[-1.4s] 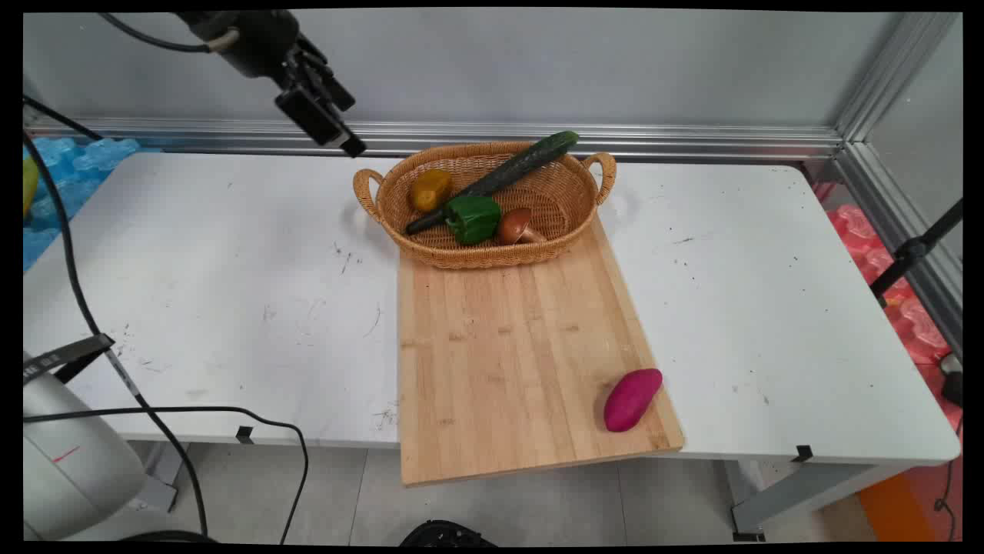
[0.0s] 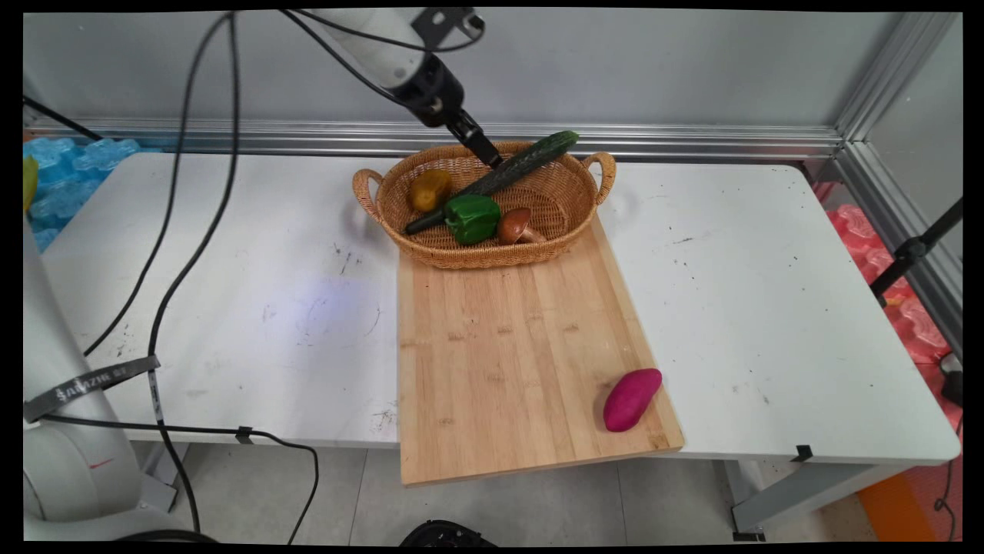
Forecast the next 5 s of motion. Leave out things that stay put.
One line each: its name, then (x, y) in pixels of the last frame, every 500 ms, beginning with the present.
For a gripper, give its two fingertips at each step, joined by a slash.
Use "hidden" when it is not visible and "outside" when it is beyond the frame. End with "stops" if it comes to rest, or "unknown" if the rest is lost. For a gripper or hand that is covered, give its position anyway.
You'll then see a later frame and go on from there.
dark green cucumber: (498, 178) (498, 178) (498, 178) (502, 169) (513, 139) (524, 109) (516, 124) (492, 177) (472, 236) (457, 304) (456, 363)
black robot gripper: (498, 166)/(487, 149) (510, 181)/(498, 159) (513, 186)/(502, 165) (515, 175)/(505, 158) (527, 147)/(516, 127) (539, 118)/(527, 97) (529, 135)/(519, 112) (501, 193)/(496, 166) (476, 254)/(477, 225) (455, 321)/(465, 291) (449, 380)/(466, 349)

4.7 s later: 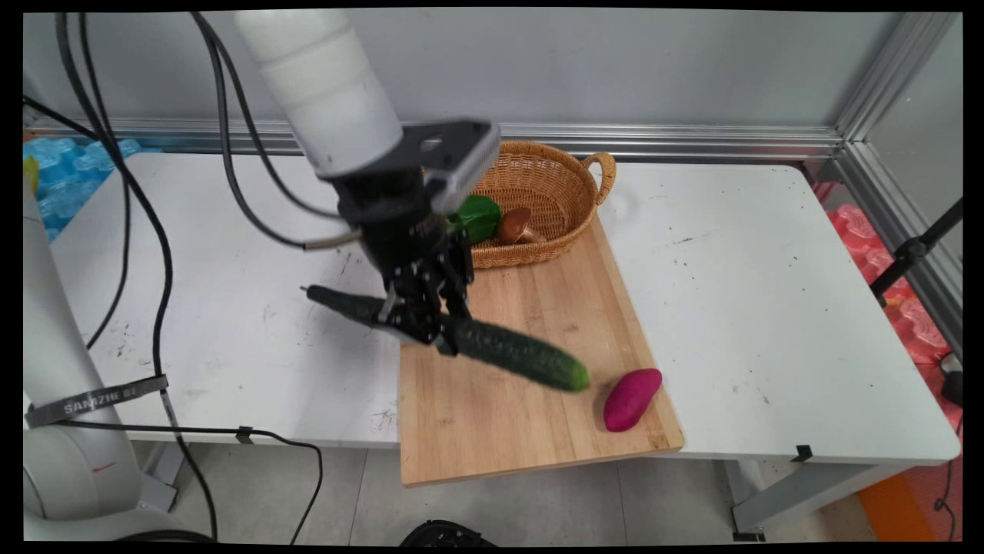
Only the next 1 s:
dark green cucumber: (450, 336) (461, 378) (472, 397)
black robot gripper: (446, 352)/(460, 322) (453, 395)/(471, 365) (464, 413)/(483, 387)

